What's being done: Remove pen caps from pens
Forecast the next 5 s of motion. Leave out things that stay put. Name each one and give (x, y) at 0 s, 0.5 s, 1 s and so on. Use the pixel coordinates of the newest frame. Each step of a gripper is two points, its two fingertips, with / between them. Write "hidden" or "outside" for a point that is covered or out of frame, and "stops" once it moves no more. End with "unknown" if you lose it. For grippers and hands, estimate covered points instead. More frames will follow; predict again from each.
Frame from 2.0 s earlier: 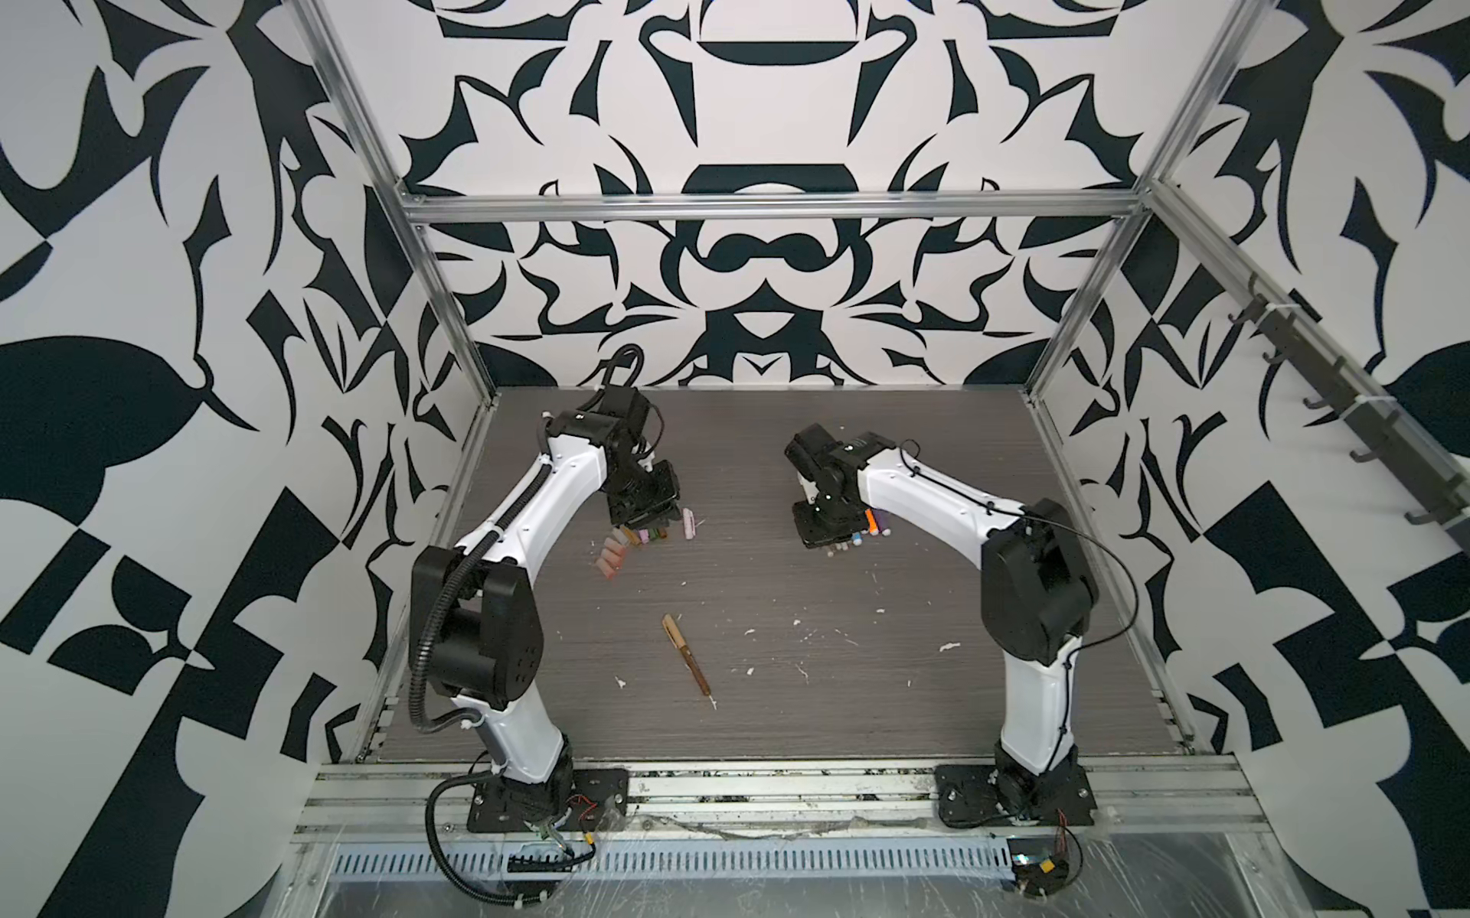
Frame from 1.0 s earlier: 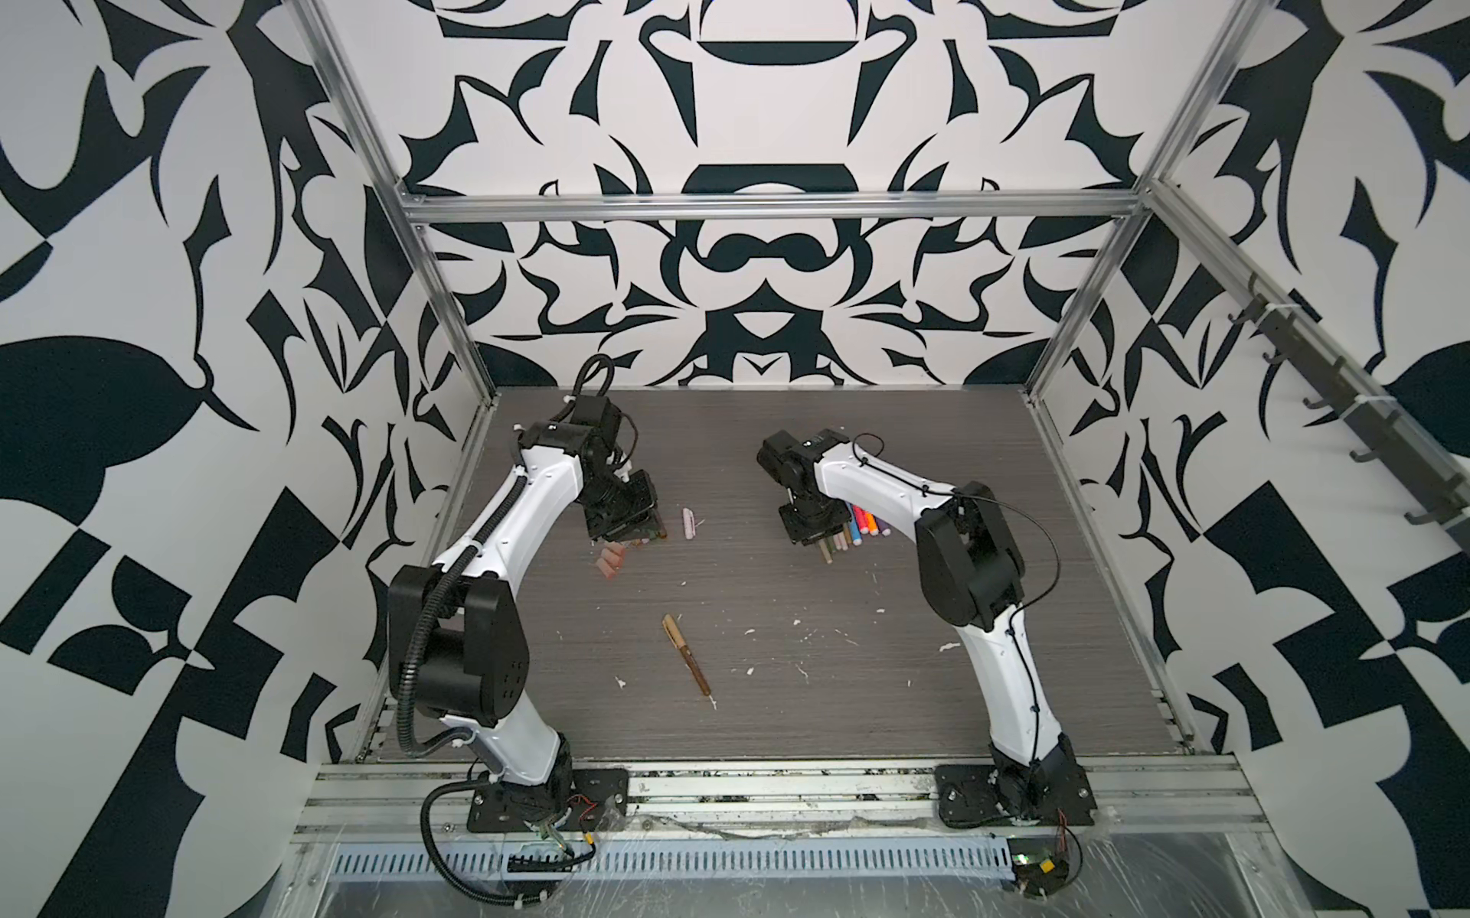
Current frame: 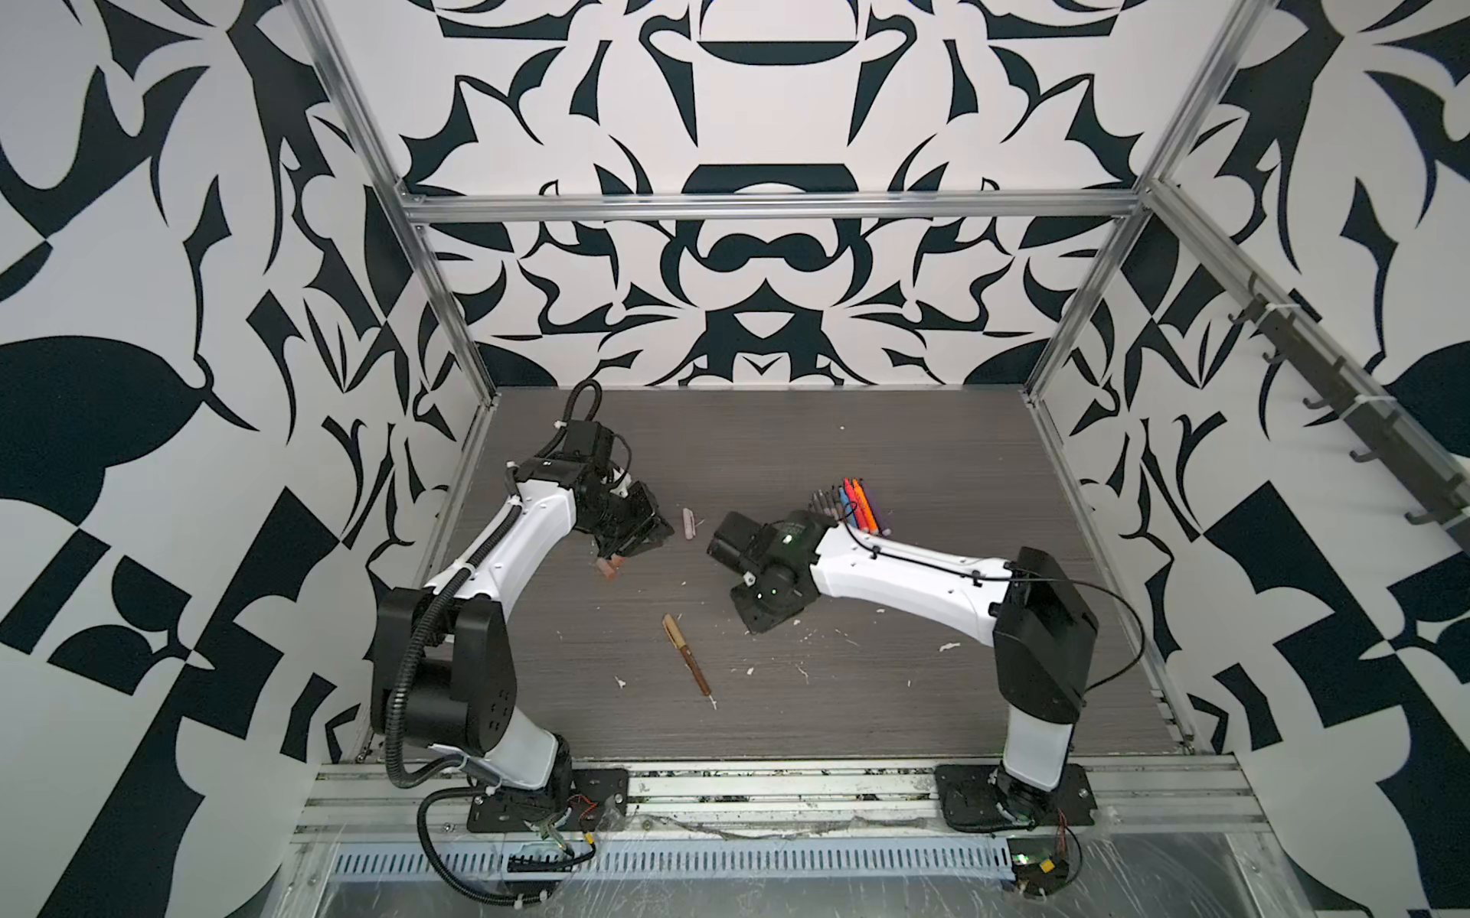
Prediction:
brown pen: (691, 661) (691, 661) hidden hidden (769, 608) (765, 608) (769, 601) (775, 594) (781, 585) (786, 577) (782, 572)
tan pen cap: (673, 629) (673, 629) hidden hidden (756, 574) (753, 578) (760, 573) (764, 566) (769, 559) (774, 553) (763, 521)
left gripper: (659, 542)/(673, 530) (655, 539)/(667, 527) (640, 548)/(652, 534) (648, 557)/(662, 543) (705, 578)/(721, 562) (740, 574)/(760, 558) (748, 571)/(766, 558) (755, 561)/(769, 552) (762, 553)/(775, 543) (767, 549)/(781, 539) (756, 517)/(770, 509)
right gripper: (749, 631)/(769, 624) (692, 681)/(716, 672) (686, 678)/(705, 670) (704, 666)/(715, 661) (767, 622)/(779, 617) (765, 622)/(776, 617) (766, 613)/(777, 608) (769, 599)/(780, 595) (775, 590)/(787, 585) stops

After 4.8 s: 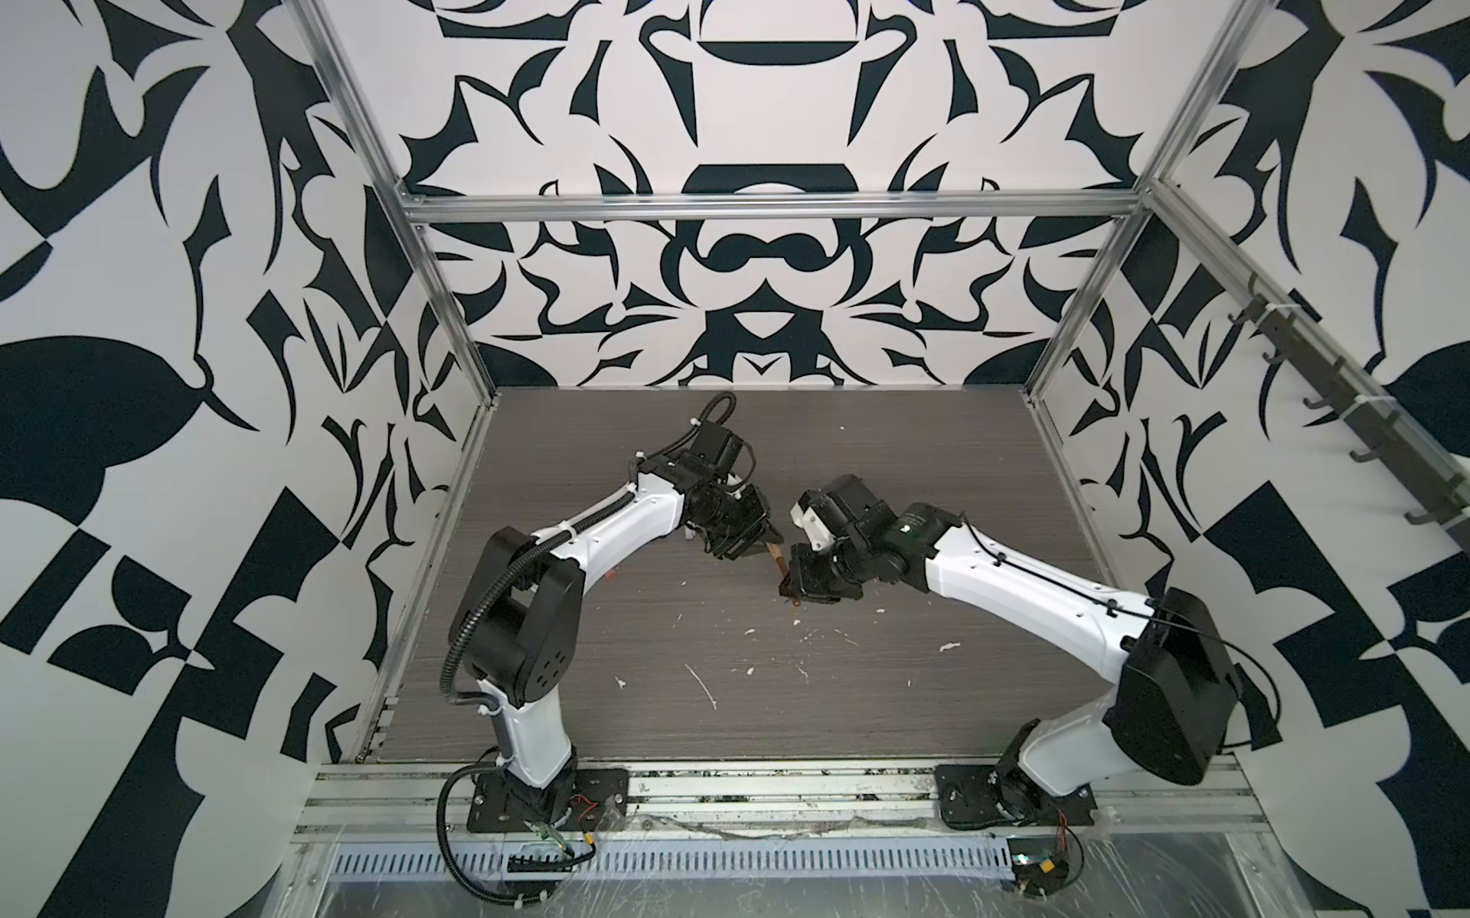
brown pen: (786, 576) (776, 567) (778, 582) (776, 587) (778, 588) (781, 588) (786, 588) hidden hidden (818, 542) (820, 544)
tan pen cap: (774, 553) (746, 473) (701, 476) (671, 514) (670, 525) stops
left gripper: (767, 549)/(781, 539) (740, 470)/(753, 464) (694, 475)/(708, 467) (661, 507)/(677, 505) (661, 518)/(677, 516) (659, 516)/(682, 511) stops
right gripper: (779, 590)/(792, 585) (772, 585)/(786, 581) (774, 602)/(788, 598) (774, 608)/(788, 603) (776, 610)/(790, 606) (779, 610)/(793, 606) (788, 596)/(802, 591) (801, 560)/(815, 556) stops

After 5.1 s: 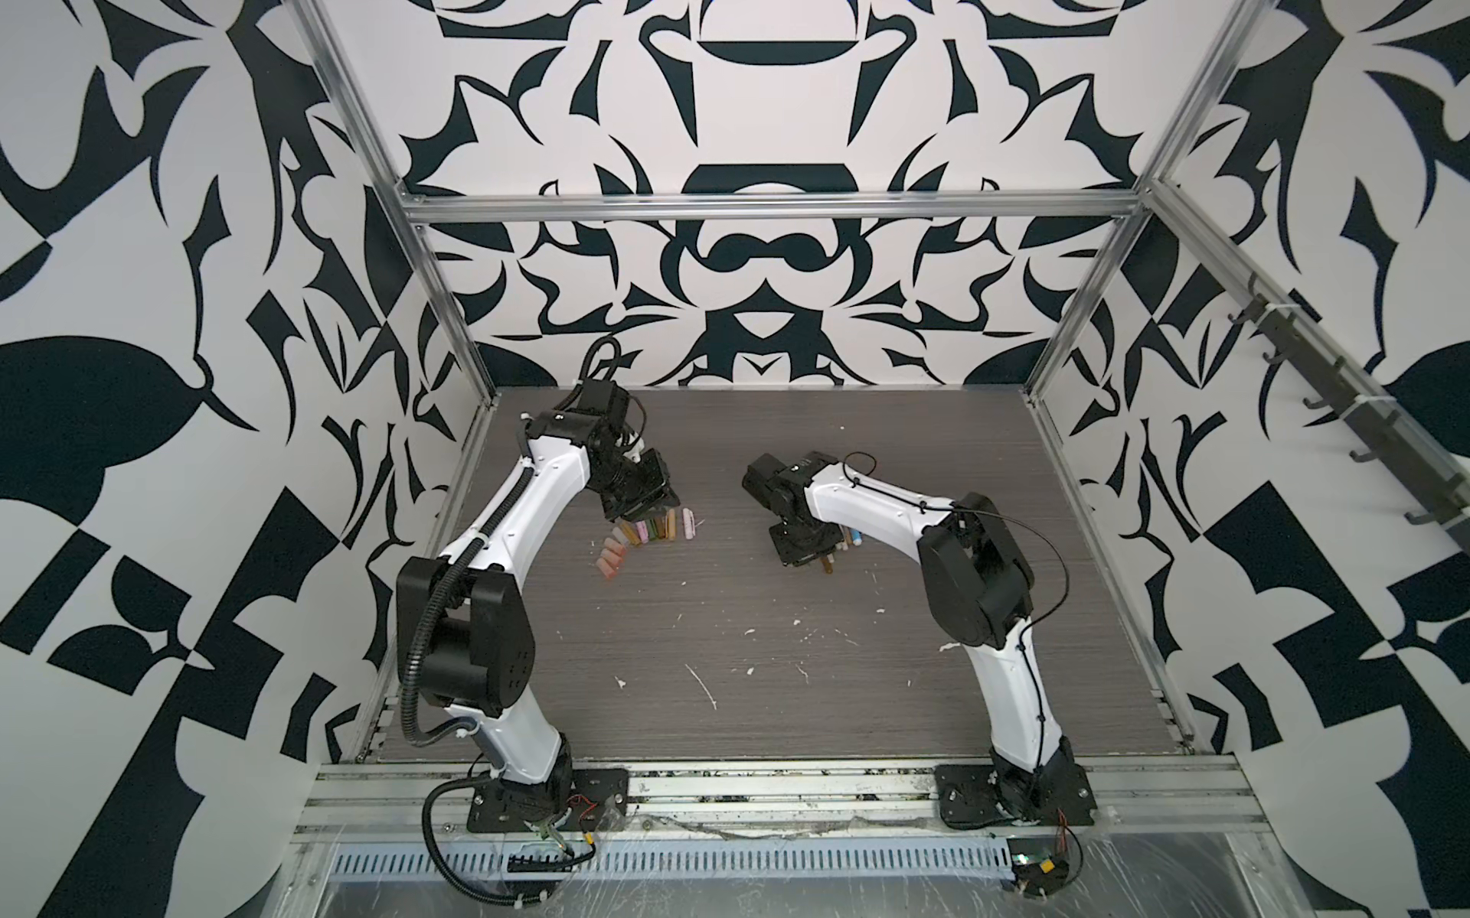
left gripper: (661, 512)/(680, 503) (651, 526)/(666, 514) (629, 528)/(641, 514) (604, 524)/(616, 508) (600, 508)/(613, 500) (557, 487)/(584, 513) (564, 504)/(587, 537) (560, 516)/(584, 551) (569, 509)/(591, 548) stops
right gripper: (802, 558)/(822, 551) (729, 553)/(746, 551) (692, 538)/(708, 542) (679, 516)/(693, 525) (718, 505)/(733, 520) (899, 471)/(901, 506) (925, 528)/(922, 566) (938, 532)/(929, 573) (923, 530)/(917, 571) stops

